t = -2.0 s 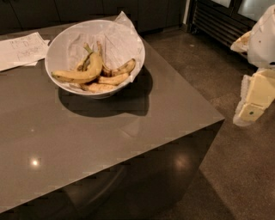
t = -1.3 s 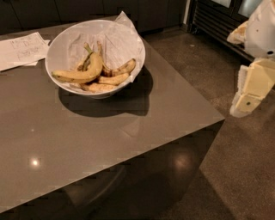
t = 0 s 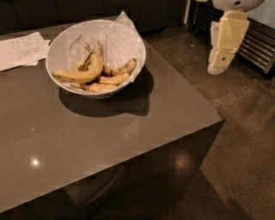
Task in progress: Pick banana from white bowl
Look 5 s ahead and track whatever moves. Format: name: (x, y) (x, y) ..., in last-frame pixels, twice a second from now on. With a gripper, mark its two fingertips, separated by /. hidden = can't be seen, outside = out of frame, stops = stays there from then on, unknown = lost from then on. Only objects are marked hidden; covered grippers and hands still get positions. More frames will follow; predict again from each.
robot gripper: (214, 72)/(197, 0) (190, 55)/(175, 0) (171, 46)/(156, 0) (155, 40)/(139, 0) (140, 34)/(122, 0) (117, 37)/(99, 0) (98, 38)/(79, 16) (92, 43)/(80, 32) (91, 54)/(77, 41) (92, 64)/(75, 47) (94, 71)/(76, 53)

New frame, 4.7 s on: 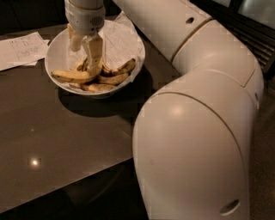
yellow banana: (84, 73) (84, 73) (84, 73) (84, 73) (84, 73) (84, 73) (85, 73) (92, 73) (91, 72) (91, 71) (97, 70)
robot gripper: (93, 68)/(76, 50) (94, 72)/(77, 54) (95, 76)/(77, 58) (95, 79)/(77, 61) (95, 83)/(77, 65) (96, 85)/(79, 68) (98, 85)/(84, 70) (101, 77)/(93, 70) (99, 76)/(92, 69) (97, 71)/(90, 65) (95, 60)/(90, 56)

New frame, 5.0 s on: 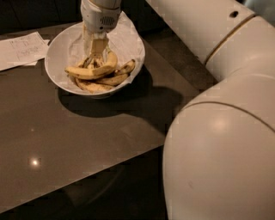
robot gripper: (95, 60)/(90, 56) (95, 60)/(90, 56) (95, 60)/(90, 56) (97, 64)/(87, 50) (101, 72)/(82, 35) (103, 75)/(81, 29) (99, 72)/(84, 43) (96, 70)/(87, 54) (98, 77)/(88, 60) (99, 83)/(89, 65) (98, 81)/(90, 66)

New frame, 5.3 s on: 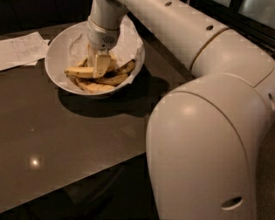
yellow banana: (96, 69) (95, 69) (93, 67) (87, 63) (80, 57) (76, 54) (77, 56) (75, 55) (75, 55) (77, 57) (84, 60)
robot gripper: (97, 77)/(91, 67) (97, 76)/(91, 66) (94, 74)/(89, 64) (89, 70)/(84, 60) (82, 64)/(78, 55) (78, 61)/(75, 52) (80, 63)/(76, 53) (78, 62)/(75, 53) (80, 62)/(77, 53) (83, 64)/(81, 55) (90, 68)/(89, 59)

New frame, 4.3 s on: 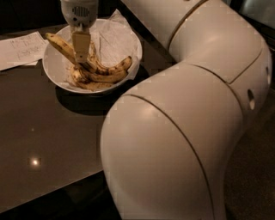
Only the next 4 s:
yellow banana: (75, 56) (82, 59) (88, 61) (92, 62) (93, 59) (96, 60) (98, 61) (100, 61) (95, 58)
robot gripper: (81, 62)/(79, 54) (88, 66)/(86, 58) (95, 71)/(93, 62) (100, 72)/(98, 63) (99, 67)/(98, 59) (102, 70)/(101, 61) (103, 71)/(102, 62) (103, 71)/(103, 62) (97, 69)/(98, 60)

